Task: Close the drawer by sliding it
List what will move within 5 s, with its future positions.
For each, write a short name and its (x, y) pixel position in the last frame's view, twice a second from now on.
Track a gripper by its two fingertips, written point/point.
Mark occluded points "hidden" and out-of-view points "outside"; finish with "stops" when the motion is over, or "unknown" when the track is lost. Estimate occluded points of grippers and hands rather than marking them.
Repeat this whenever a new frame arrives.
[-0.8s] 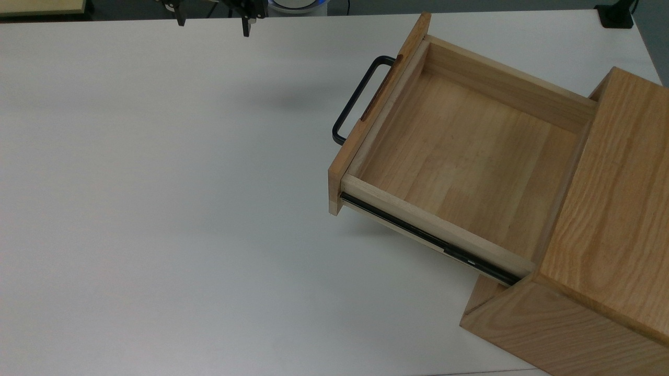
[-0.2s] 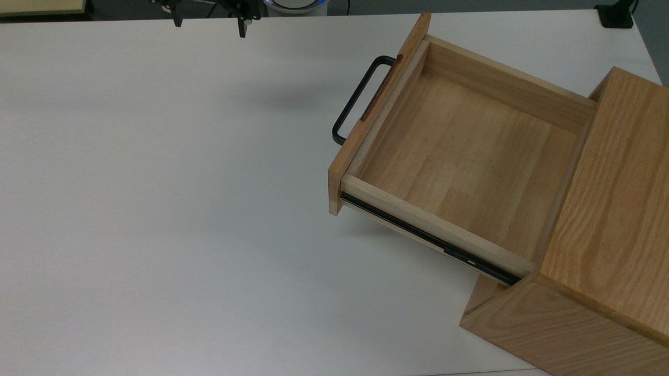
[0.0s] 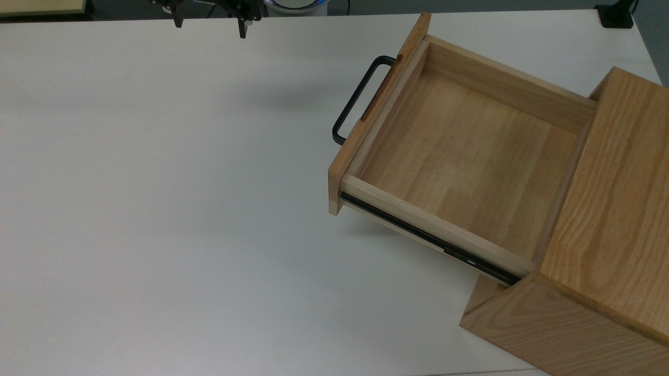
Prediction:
wooden drawer with black handle: (466, 153) (466, 153) (466, 153) (466, 153) (476, 157) (521, 176) (584, 205) (622, 222) (637, 229) (646, 233) (646, 233)
gripper: (183, 24)/(241, 34) (191, 35)/(248, 41) (222, 45)/(251, 29) (260, 49)/(261, 48) (329, 87)/(329, 86) (400, 123)/(400, 122) (462, 147)/(462, 147) (492, 196)/(492, 195) (508, 202)/(509, 202) (520, 203)/(520, 203) (486, 178)/(486, 178)

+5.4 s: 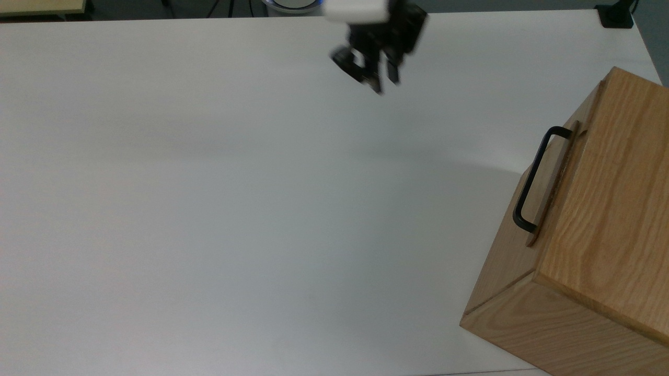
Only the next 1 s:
gripper: (375, 88)/(390, 79) (249, 6)/outside outside

